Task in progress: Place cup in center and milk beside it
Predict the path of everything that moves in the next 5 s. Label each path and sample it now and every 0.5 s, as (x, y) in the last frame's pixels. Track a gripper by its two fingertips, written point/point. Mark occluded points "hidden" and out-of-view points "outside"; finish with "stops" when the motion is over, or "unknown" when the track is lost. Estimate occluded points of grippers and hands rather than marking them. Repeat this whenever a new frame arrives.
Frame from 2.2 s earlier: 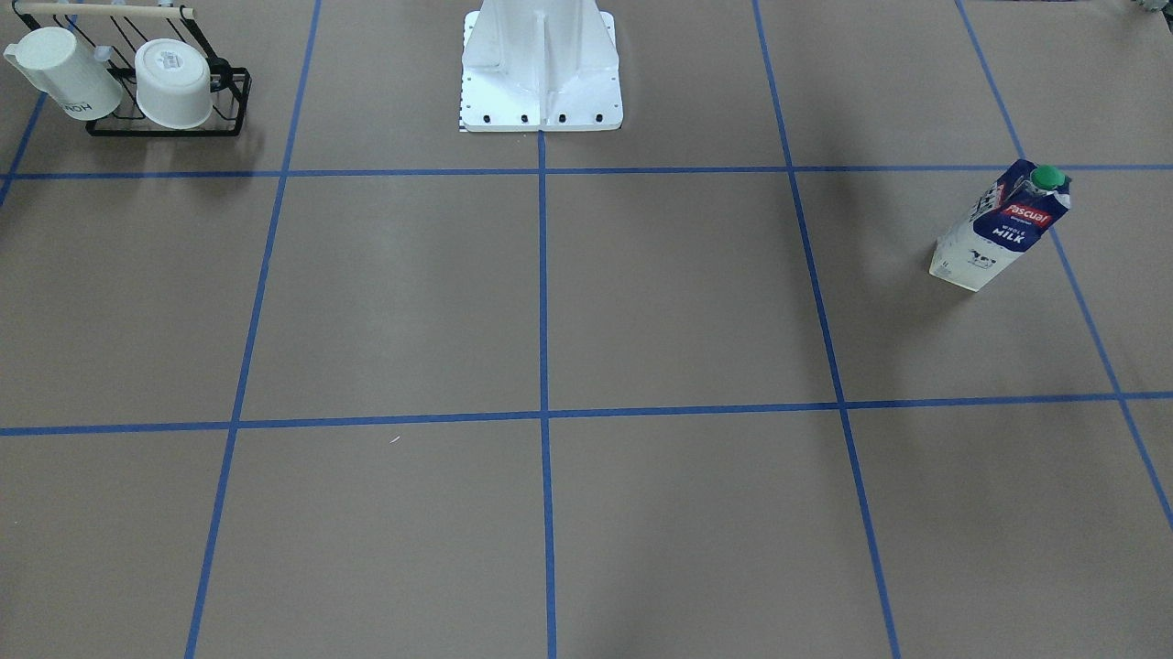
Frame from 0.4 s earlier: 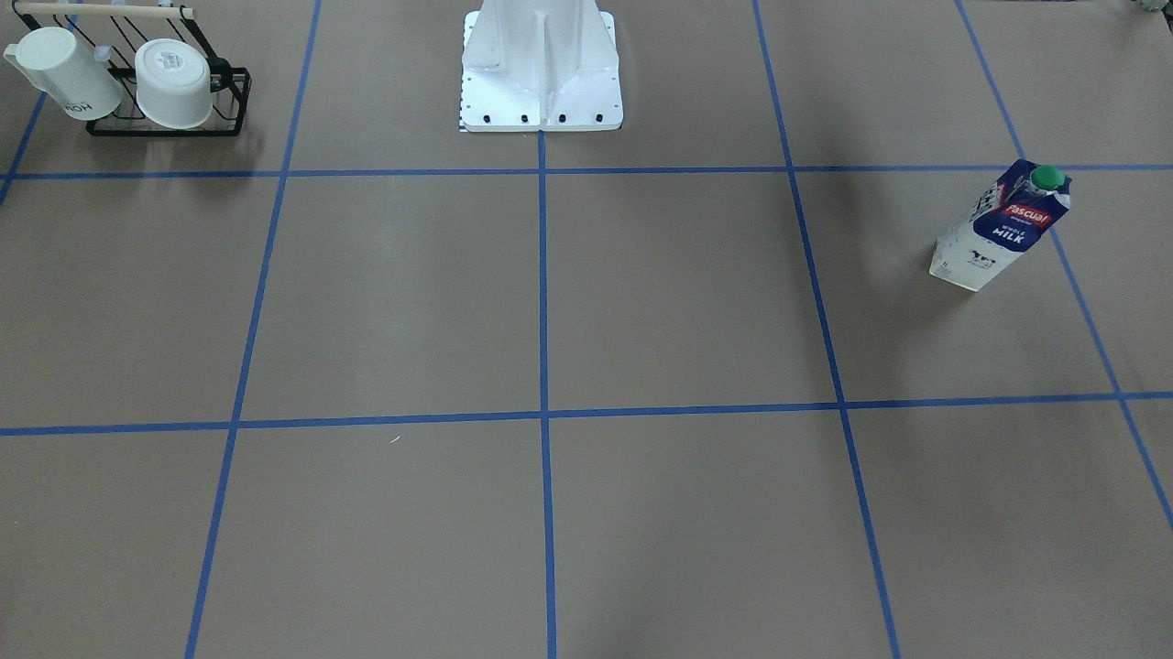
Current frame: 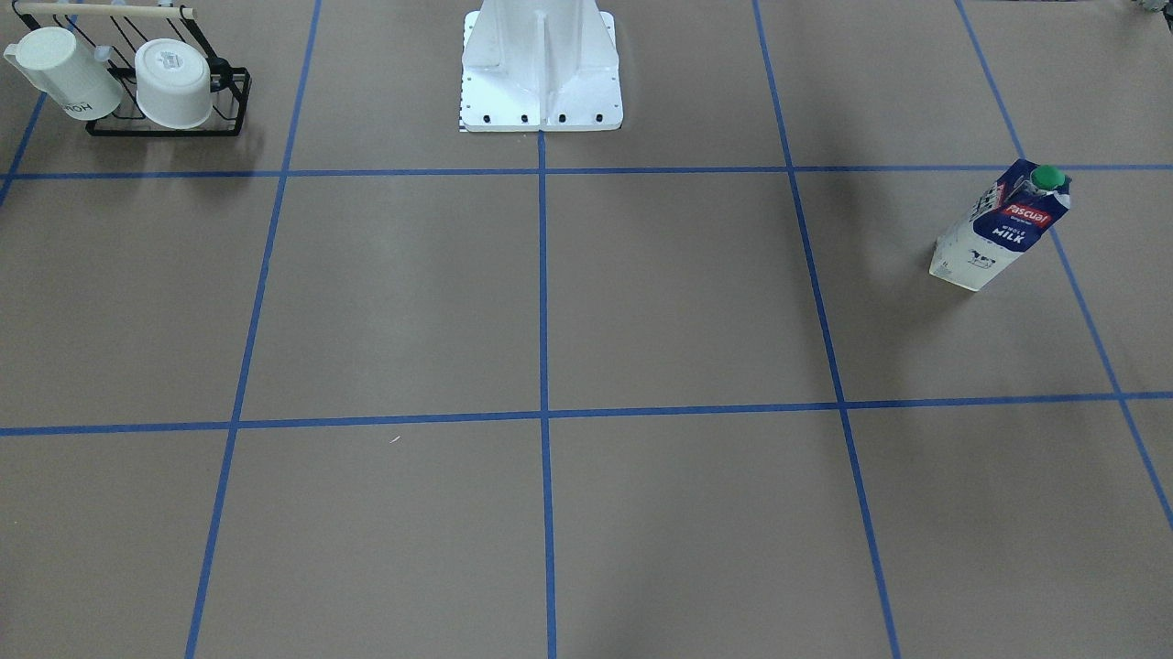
white mug: hidden hidden hidden hidden hidden (454, 366) (484, 362) (507, 359) (506, 363) stops
robot's right gripper: outside outside outside (81, 347)/(78, 348) (330, 358)/(327, 358) (437, 367)/(435, 368) (463, 362)/(460, 362) (479, 356)/(476, 357) (498, 365)/(479, 370) (521, 355)/(451, 372) (410, 361)/(334, 374)

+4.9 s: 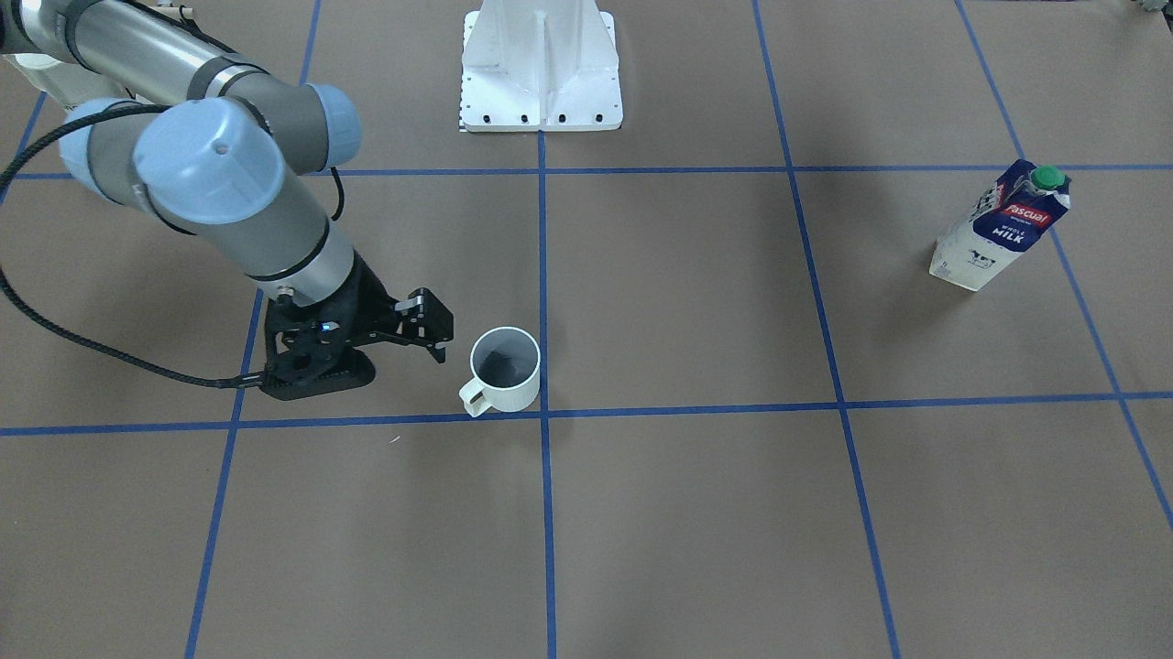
blue and white milk carton: (999, 227) (999, 227) (999, 227) (999, 227) (999, 227) (999, 227) (999, 227) (993, 227) (968, 232) (837, 285) (706, 338)
robot's left gripper: outside outside/(1125, 175) (1131, 199)/(1056, 180) (1091, 206)/(1020, 190) (1085, 209)/(1015, 193) (1069, 212)/(1001, 194) (1065, 215)/(998, 198) (1045, 217)/(1006, 207) (1022, 218)/(984, 207) (933, 270)/(892, 264) (755, 331)/(714, 331)
robot's right gripper: (437, 357)/(361, 372) (276, 369)/(199, 380) (196, 362)/(117, 376) (188, 360)/(109, 373) (190, 359)/(112, 373) (193, 359)/(115, 372) (194, 358)/(115, 371) (194, 358)/(116, 371) (194, 357)/(116, 370) (187, 352)/(109, 365) (161, 351)/(84, 361)

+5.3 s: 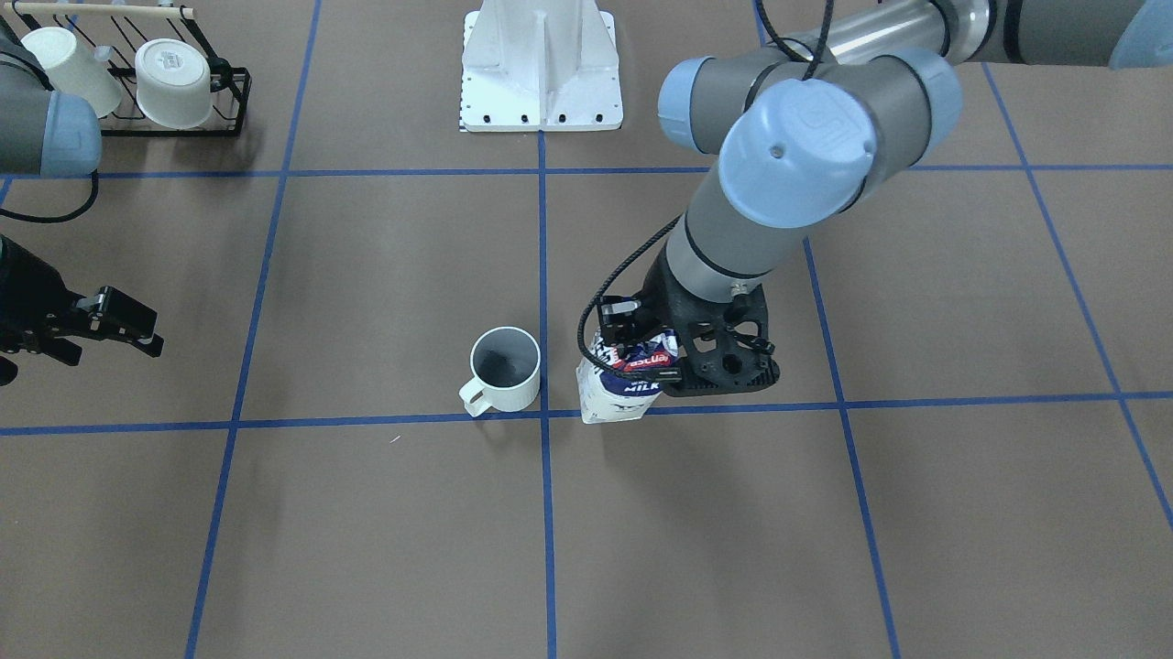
blue and white milk carton: (623, 372) (586, 363) (579, 362) stops
robot's left gripper: (662, 350)/(620, 353) (608, 338)/(568, 341) (603, 339)/(564, 341) (615, 326)/(538, 331) (718, 304)/(636, 306) (972, 267)/(896, 274) outside/(1108, 262) outside outside outside outside
robot's right gripper: (157, 351)/(80, 360) (153, 350)/(76, 359) (155, 351)/(78, 359) (157, 350)/(81, 359) (149, 350)/(72, 360) (64, 372)/outside outside outside outside outside outside

